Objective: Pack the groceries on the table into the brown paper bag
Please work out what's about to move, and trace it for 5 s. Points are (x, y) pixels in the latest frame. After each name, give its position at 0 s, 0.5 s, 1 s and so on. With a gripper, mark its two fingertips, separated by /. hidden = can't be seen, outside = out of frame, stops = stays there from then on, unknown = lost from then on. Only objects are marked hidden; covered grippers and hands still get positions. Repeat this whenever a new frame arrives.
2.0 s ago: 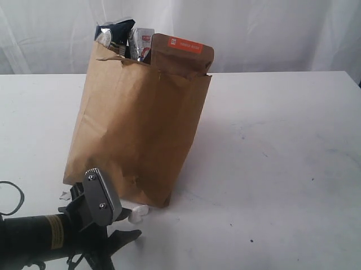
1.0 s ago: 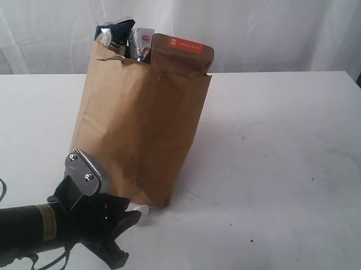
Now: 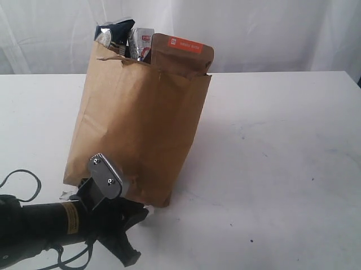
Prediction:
small white lump: (147, 210) (156, 219) (165, 228) (168, 232) stops
robot's left gripper: (144, 210)/(149, 215) (148, 176)/(153, 180) (133, 139)/(138, 141) (77, 24)/(83, 24) (123, 13)/(128, 12) (127, 35)/(146, 30) (98, 13)/(124, 3) (62, 66)/(72, 67) (68, 166)/(74, 166) (150, 214)/(154, 220) (166, 212)/(184, 249)

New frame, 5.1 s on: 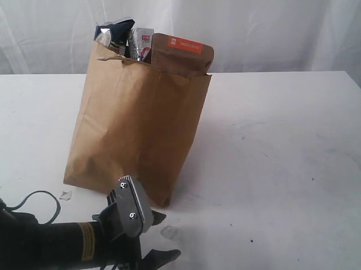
small white lump: (168, 232) (178, 232) (179, 234) (179, 234) hidden (191, 182) hidden hidden hidden hidden hidden
brown paper bag: (135, 128) (135, 128) (135, 128) (135, 128) (135, 128) (135, 128) (135, 128) (136, 130) (130, 133) (112, 143) (110, 144)
robot's left gripper: (165, 219)/(183, 256) (170, 237)/(171, 239) (171, 212)/(177, 219) (170, 222)/(186, 247) (182, 223)/(185, 227) (177, 111)/(180, 114) (101, 0)/outside (133, 43)/(159, 46) (86, 48)/(114, 50) (12, 43)/(15, 43) (15, 39)/(25, 37)

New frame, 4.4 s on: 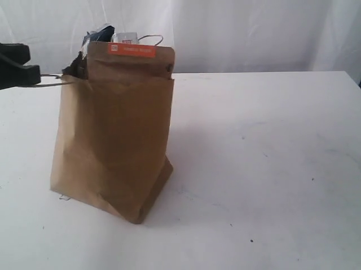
robot's left gripper: (21, 50)/(24, 50) (17, 41)/(20, 41) outside outside outside outside outside outside stops

